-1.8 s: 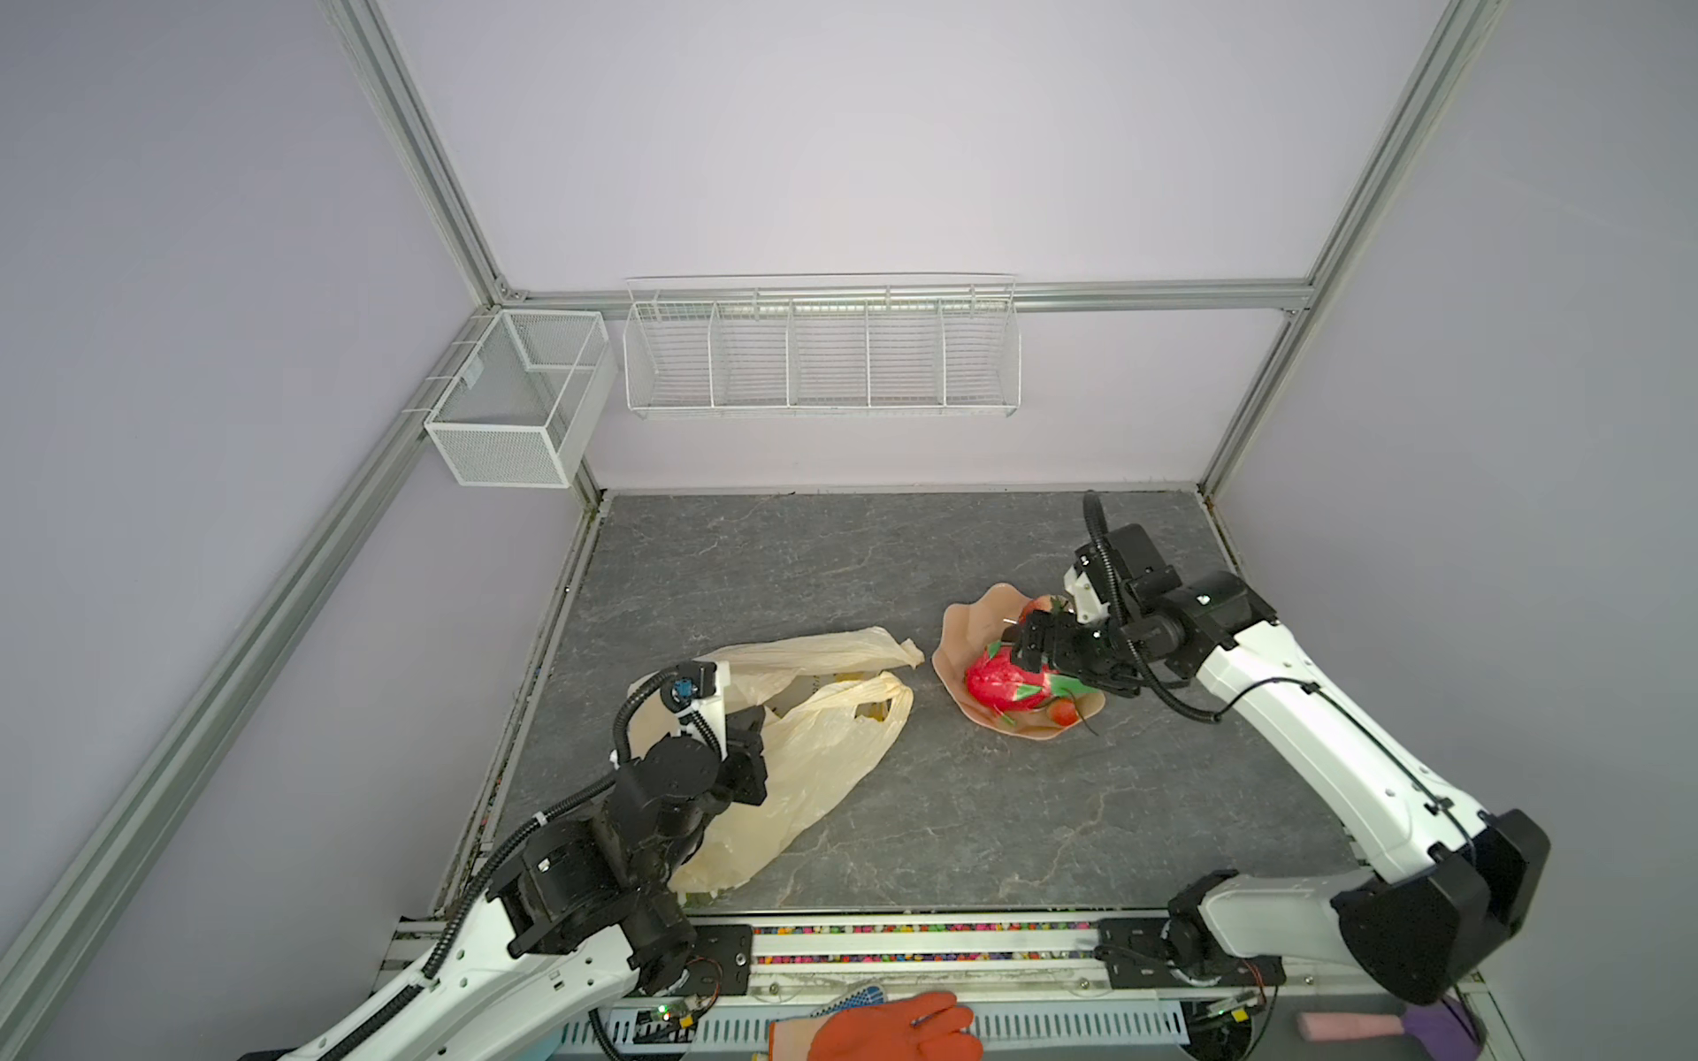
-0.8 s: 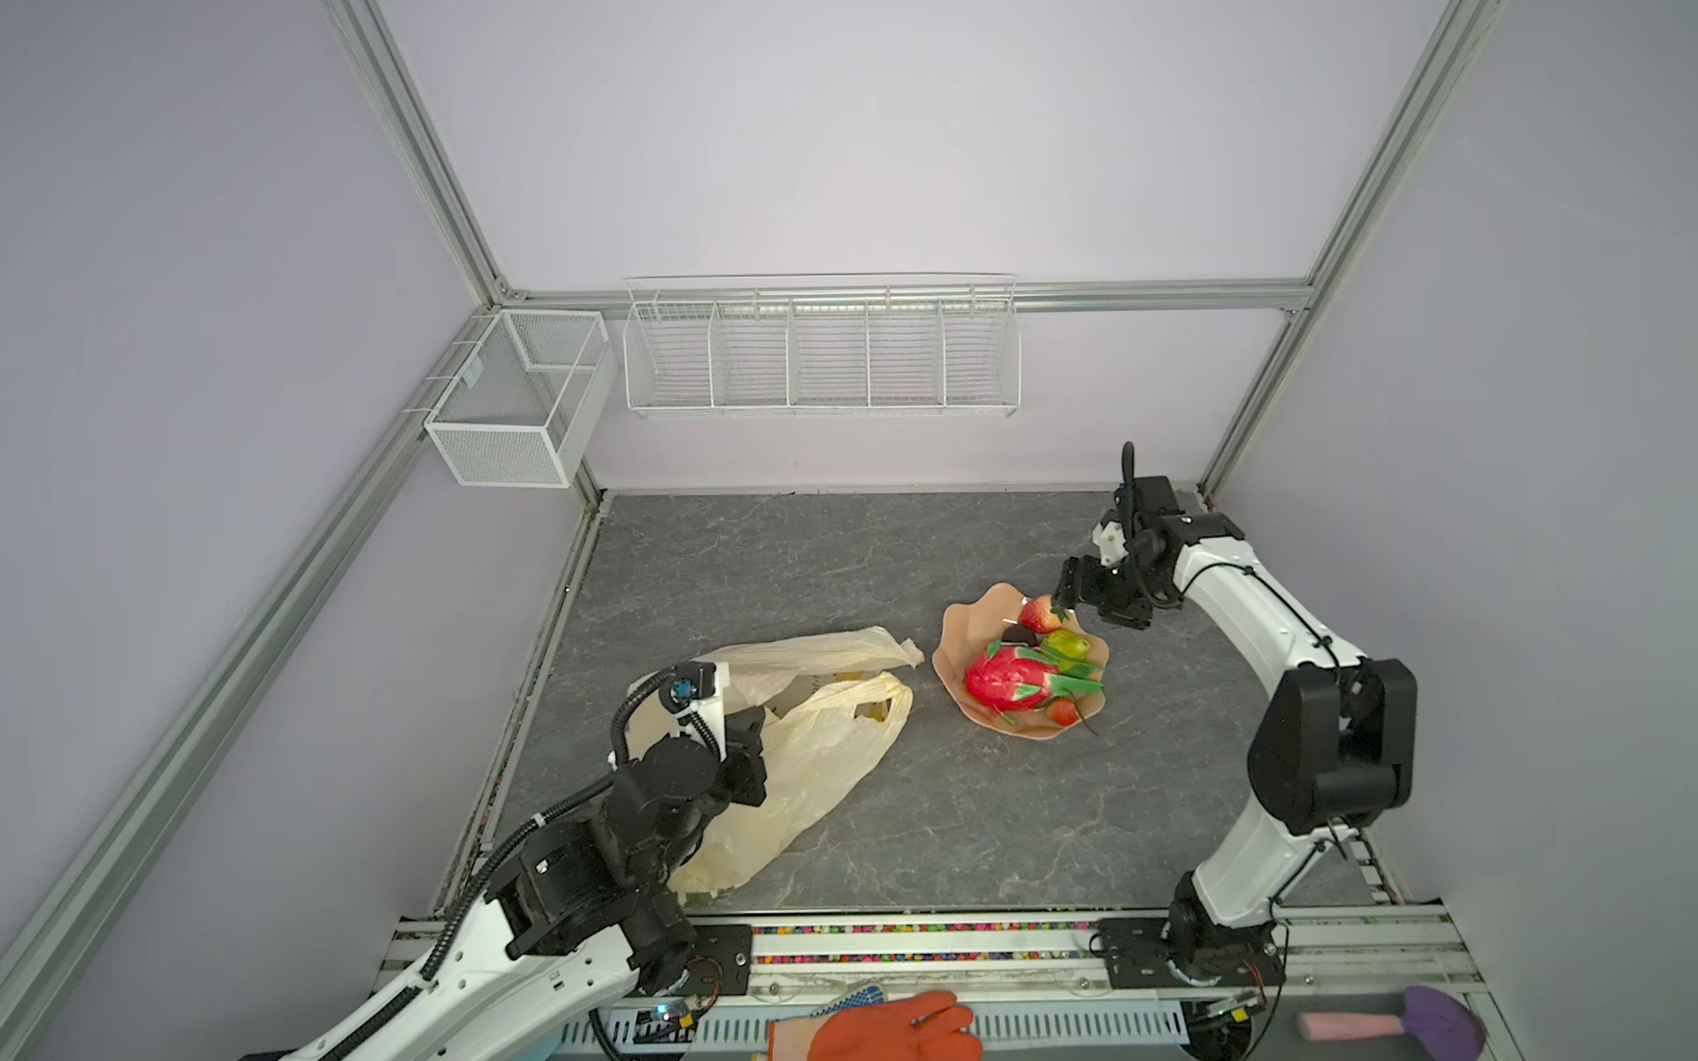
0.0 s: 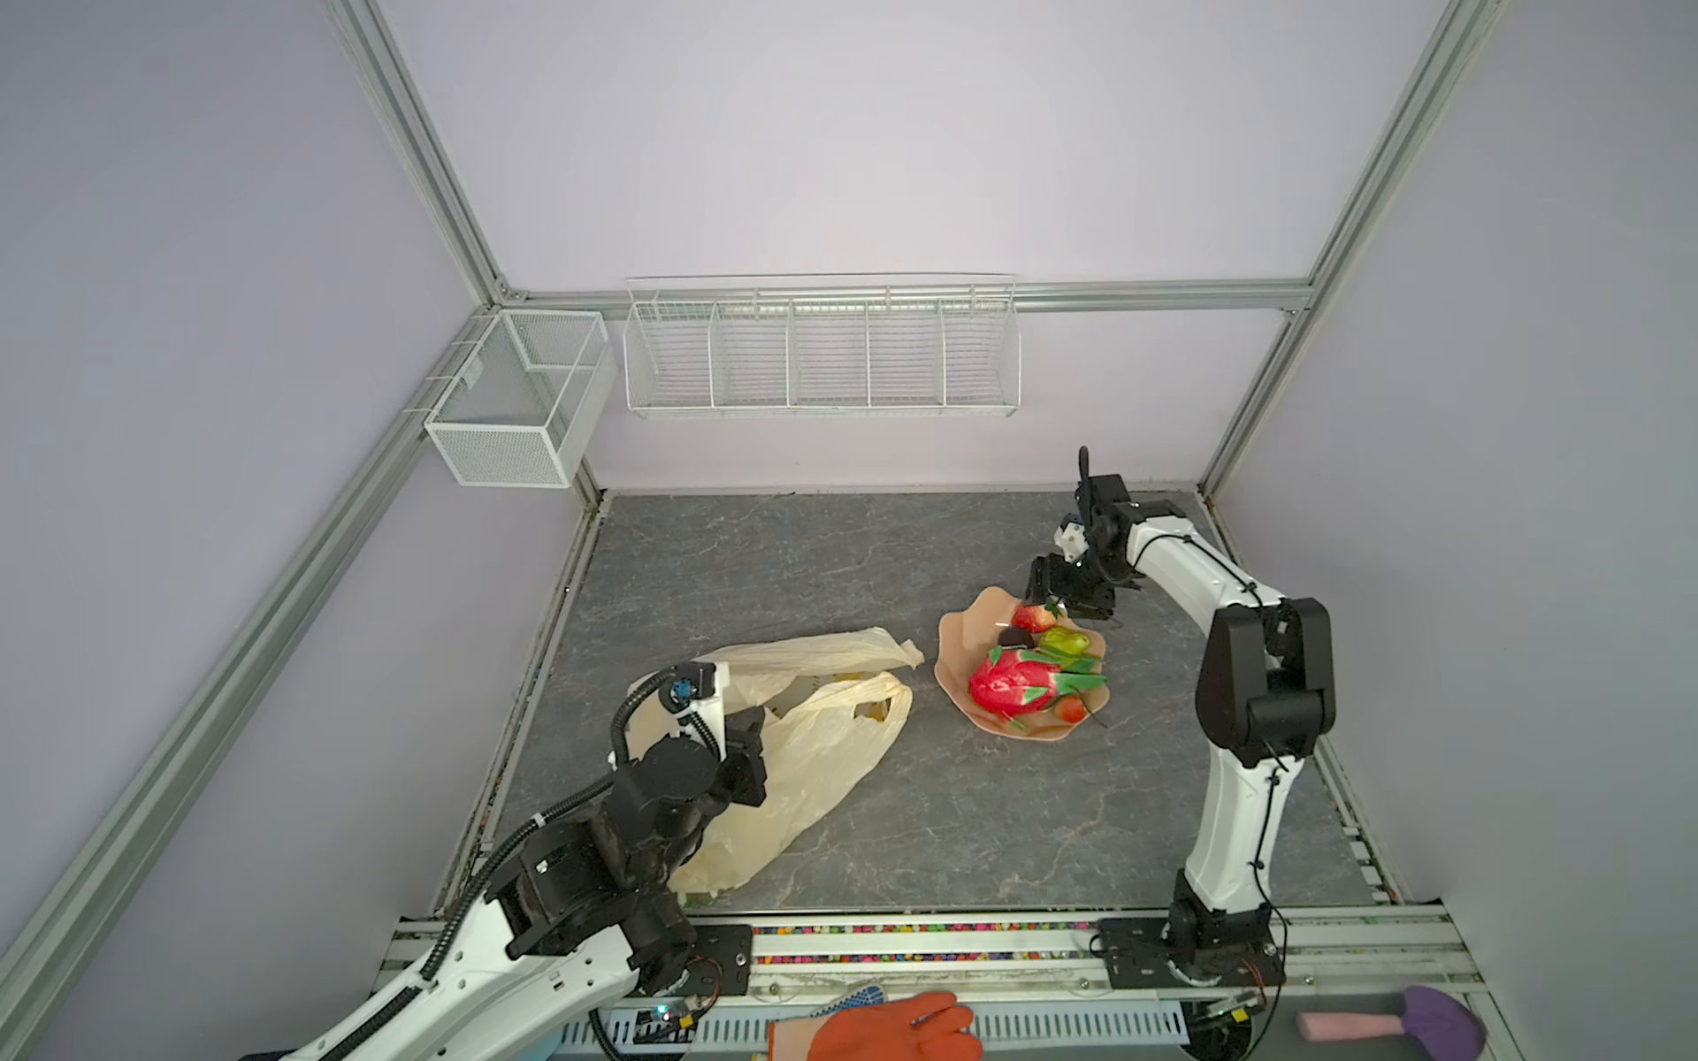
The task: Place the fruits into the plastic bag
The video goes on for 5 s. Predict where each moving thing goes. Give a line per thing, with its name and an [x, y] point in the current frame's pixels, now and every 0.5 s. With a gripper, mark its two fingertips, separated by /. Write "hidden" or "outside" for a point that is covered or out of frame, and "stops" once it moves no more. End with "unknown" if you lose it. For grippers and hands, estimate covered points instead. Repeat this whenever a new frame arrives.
red apple: [1032, 621] [1024, 623] [1022, 623] [1022, 623] [1022, 596] [966, 591] [902, 621] hidden hidden hidden hidden
robot's right gripper: [1025, 603]/[1068, 614] [1011, 609]/[1056, 617] [1002, 616]/[1046, 620] [1010, 620]/[1044, 621] [1017, 597]/[1050, 598] [969, 574]/[995, 577] [865, 672]/[886, 671] [828, 744]/[848, 739] [772, 772]/[793, 767] [773, 773]/[807, 768] [857, 706]/[896, 704]

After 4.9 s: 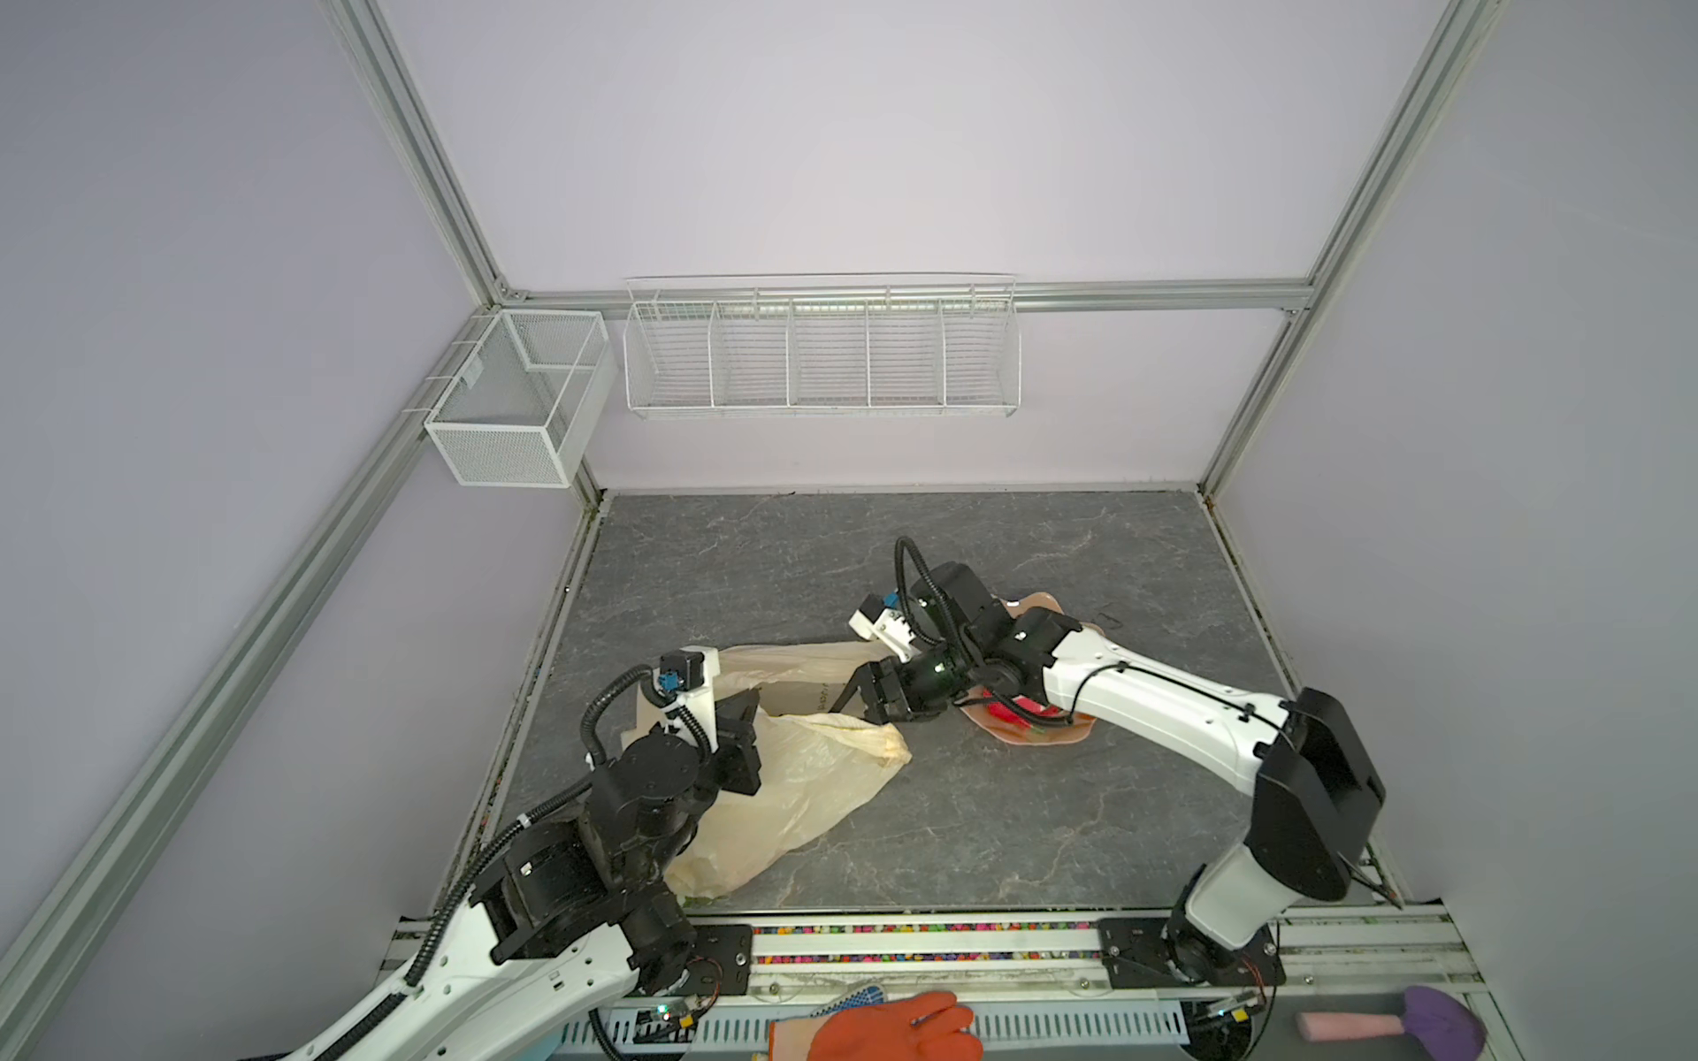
robot's right gripper: [829, 722]/[866, 719] [958, 668]/[1011, 670] [1072, 729]/[1148, 725] [1070, 739]/[1134, 728] [1066, 725]/[1122, 711] [1060, 715]/[1111, 700] [1057, 714]/[1098, 701] [1055, 712]/[1088, 703] [1057, 710]/[1079, 705] stops

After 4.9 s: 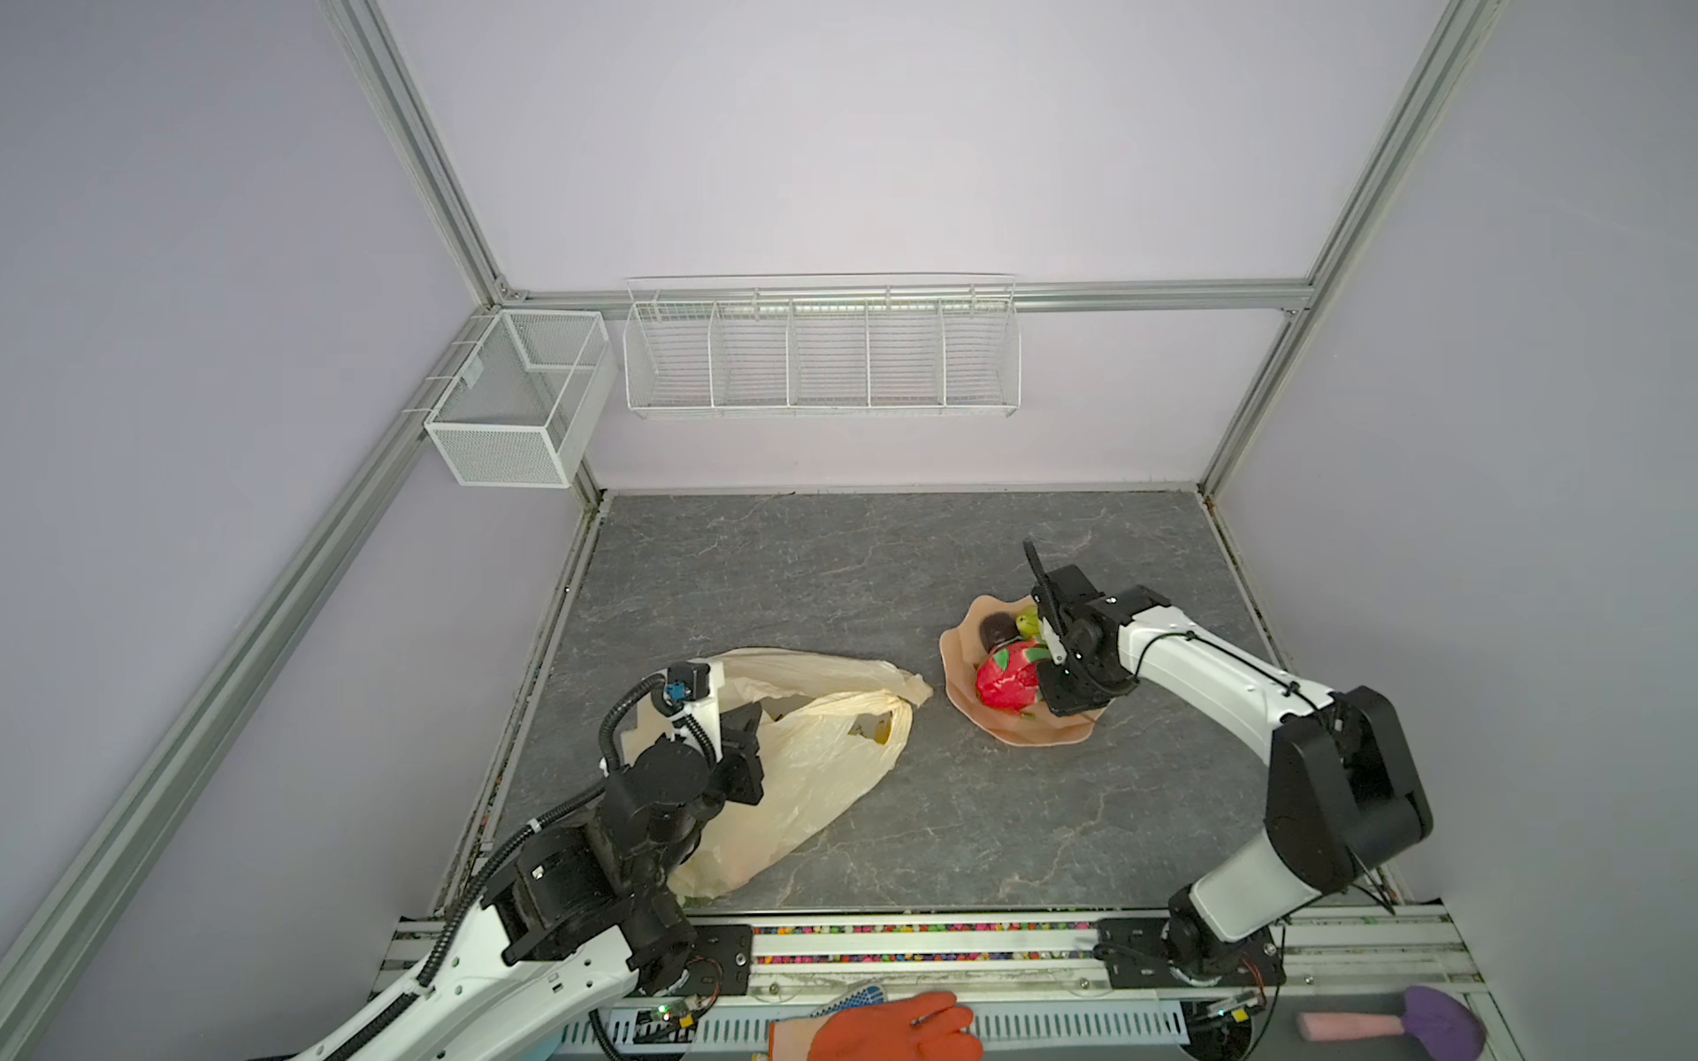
small orange-red fruit: hidden [1085, 708] hidden hidden hidden hidden hidden hidden hidden [1045, 698] [1048, 698]
robot's right gripper: [1065, 705]/[1073, 703] [1048, 707]/[1086, 698] [1036, 716]/[1083, 702] [1028, 719]/[1072, 706] [1026, 710]/[1061, 701] [1032, 709]/[1057, 703] [1033, 712]/[1077, 703] [1025, 710]/[1073, 707] [1033, 711]/[1068, 707] [1045, 711]/[1062, 709] [1053, 706]/[1061, 705]

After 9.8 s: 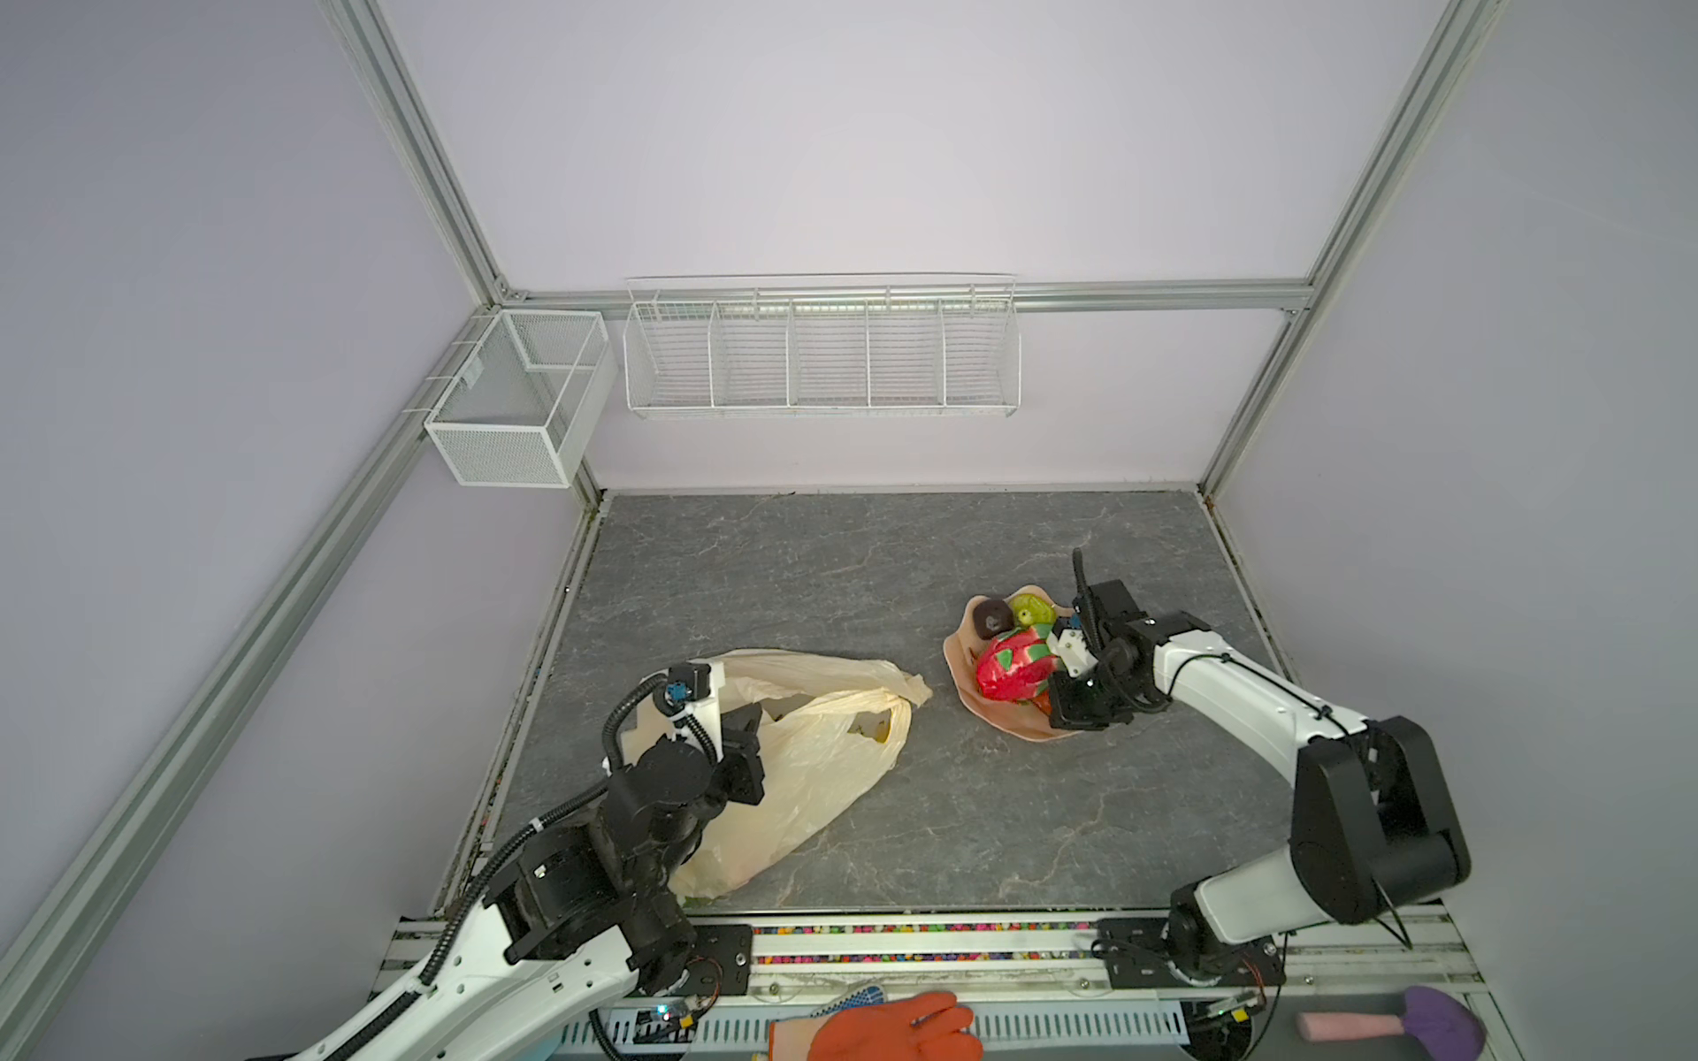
small orange-red fruit: [1051, 703] [1051, 703] [1067, 698] [1038, 658] [977, 645] [910, 660] hidden hidden hidden hidden hidden
robot's right gripper: [1051, 724]/[1057, 724] [1055, 726]/[1057, 726] [1077, 719]/[1080, 719] [1082, 683]/[1085, 683] [992, 665]/[994, 664] [900, 704]/[902, 703] [818, 756]/[821, 755] [826, 743]/[857, 737] [925, 658]/[963, 660] [998, 628]/[1051, 615] [1015, 630]/[1053, 613]

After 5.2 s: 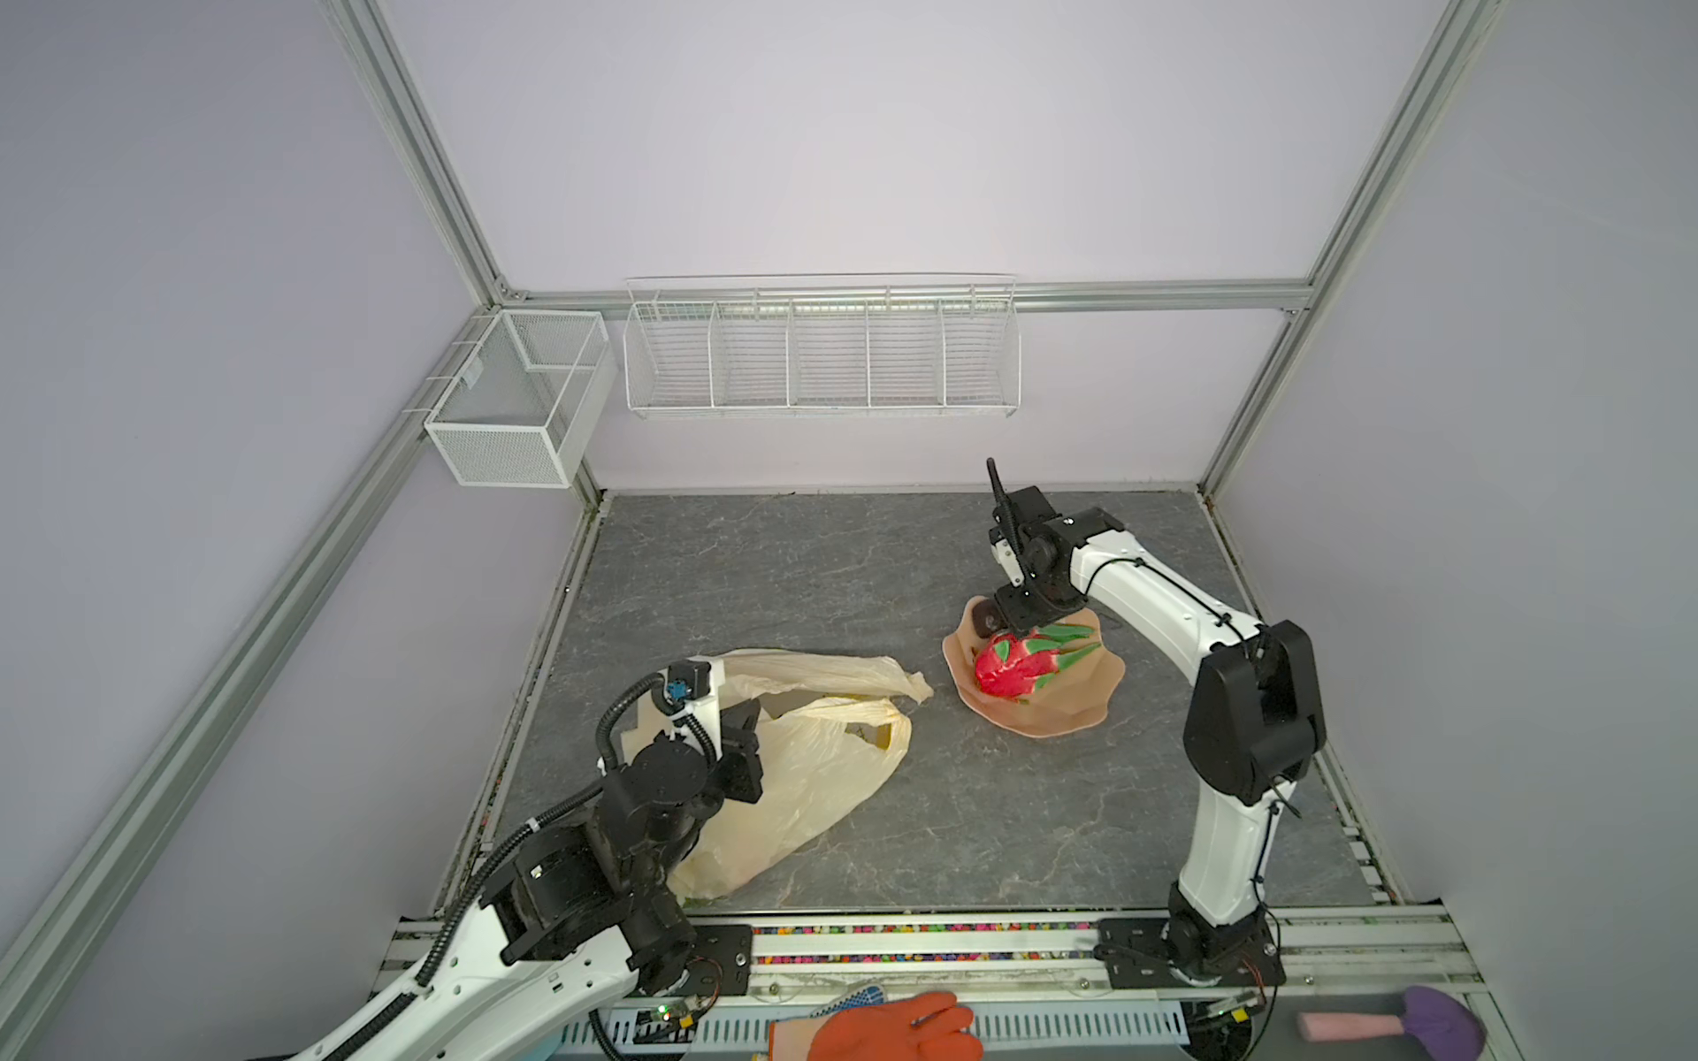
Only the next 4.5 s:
yellow-green pear: hidden [1040, 615] [1040, 615] [1040, 615] [1051, 614] [1066, 613] [982, 598] [873, 669] hidden hidden
robot's right gripper: [1015, 626]/[1051, 609] [1009, 627]/[1044, 610] [1015, 627]/[1046, 611] [1021, 624]/[1042, 614] [1030, 621]/[1041, 616] [1059, 607]/[1068, 602] [1002, 593]/[1009, 592] [895, 662]/[900, 663] [826, 723]/[831, 724] [765, 748]/[790, 758]

